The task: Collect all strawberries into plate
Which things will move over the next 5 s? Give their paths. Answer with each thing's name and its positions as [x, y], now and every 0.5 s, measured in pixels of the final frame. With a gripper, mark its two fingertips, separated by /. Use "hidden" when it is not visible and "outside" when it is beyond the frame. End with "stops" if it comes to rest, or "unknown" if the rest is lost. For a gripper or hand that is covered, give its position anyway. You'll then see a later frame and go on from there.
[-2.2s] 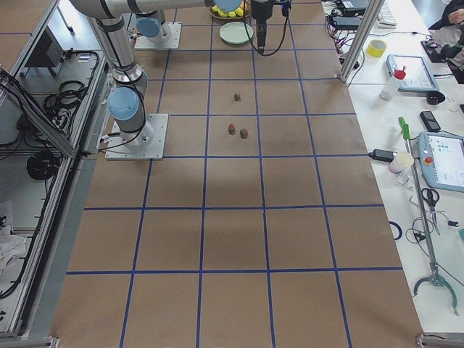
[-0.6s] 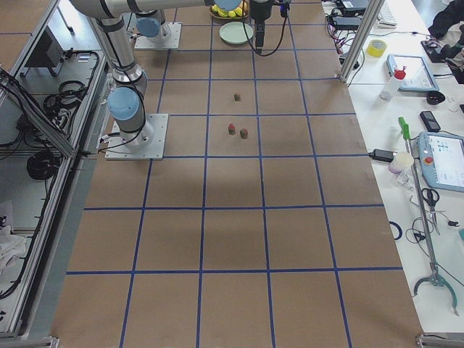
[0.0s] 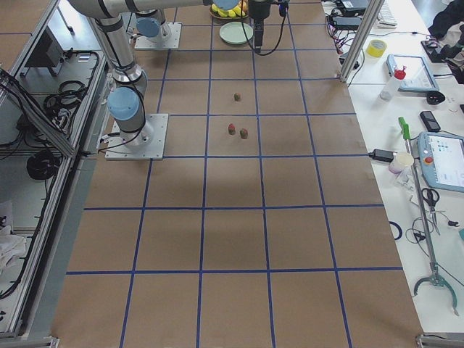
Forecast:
small dark red strawberry: [237, 96] [237, 96] [237, 96] [237, 96] [237, 96] [237, 96] [237, 96] [237, 96] [237, 96] [237, 87] [237, 76]
robot's right gripper: [258, 38]/[258, 52] [258, 38]/[258, 52] [257, 37]/[256, 52] [255, 42]/[252, 56] [254, 55]/[252, 69] [241, 74]/[241, 86] [236, 82]/[235, 94] [238, 88]/[237, 98] [239, 92]/[238, 99] [241, 88]/[241, 93] [242, 64]/[241, 70]

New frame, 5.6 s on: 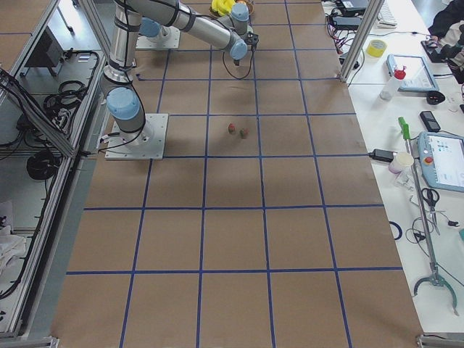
bright red strawberry: [231, 129] [231, 129] [231, 129] [231, 129] [231, 129] [231, 129] [234, 120] [236, 111] [239, 99] [240, 89] [238, 88]
robot's right gripper: [238, 59]/[237, 64] [238, 54]/[236, 67] [243, 70]/[241, 82] [240, 97]/[237, 110] [234, 114]/[231, 127] [232, 119]/[229, 131] [228, 125]/[227, 131] [233, 116]/[232, 122] [239, 93]/[237, 99] [241, 85]/[239, 90] [238, 84]/[237, 90]

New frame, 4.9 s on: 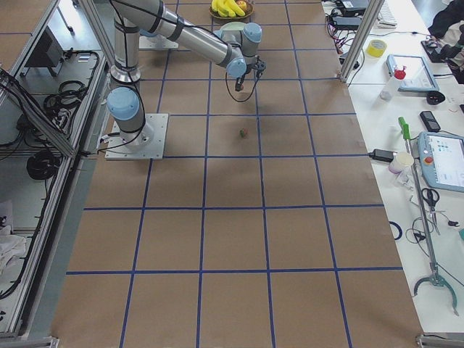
bright red strawberry: [239, 88] [238, 85] [237, 82] [236, 79] [240, 72] [244, 67] stops
robot's right gripper: [239, 85]/[237, 90] [237, 84]/[235, 90] [237, 83]/[235, 89] [237, 75]/[235, 80] [239, 66]/[236, 73] [241, 61]/[238, 72] [247, 73]/[244, 85] [247, 98]/[246, 110] [245, 118]/[245, 132] [240, 125]/[240, 139] [242, 130]/[242, 136]

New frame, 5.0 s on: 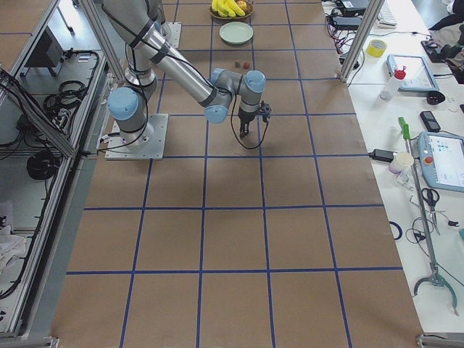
dark red strawberry: [244, 133] [246, 120] [246, 106] [243, 92] [239, 78] [238, 68] stops
robot's left gripper: outside outside outside outside outside outside outside outside outside/[248, 5] [246, 17]/[247, 25] [241, 34]/[240, 42]
robot's right gripper: [242, 130]/[242, 136] [244, 123]/[244, 129] [246, 98]/[246, 103] [241, 71]/[239, 75] [238, 63]/[237, 68] [238, 63]/[236, 68] [243, 57]/[240, 66] [249, 49]/[247, 59] [254, 47]/[252, 58] [250, 42]/[249, 55] [257, 42]/[257, 56]

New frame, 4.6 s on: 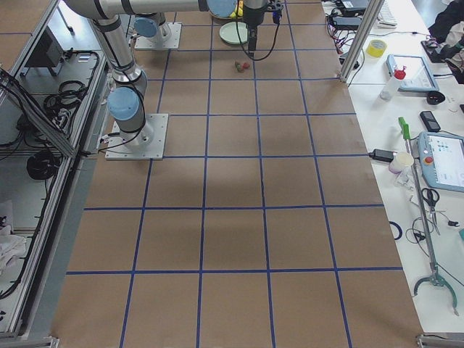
robot's left gripper: [246, 20]/[247, 28] [240, 36]/[239, 44] [240, 45]/[239, 53] [241, 53]/[237, 60] [238, 57]/[234, 64] [237, 61]/[235, 64] [242, 56]/[240, 58] [249, 37]/[248, 40] [247, 18]/[247, 21] [238, 17]/[238, 20] [237, 21]/[238, 24]

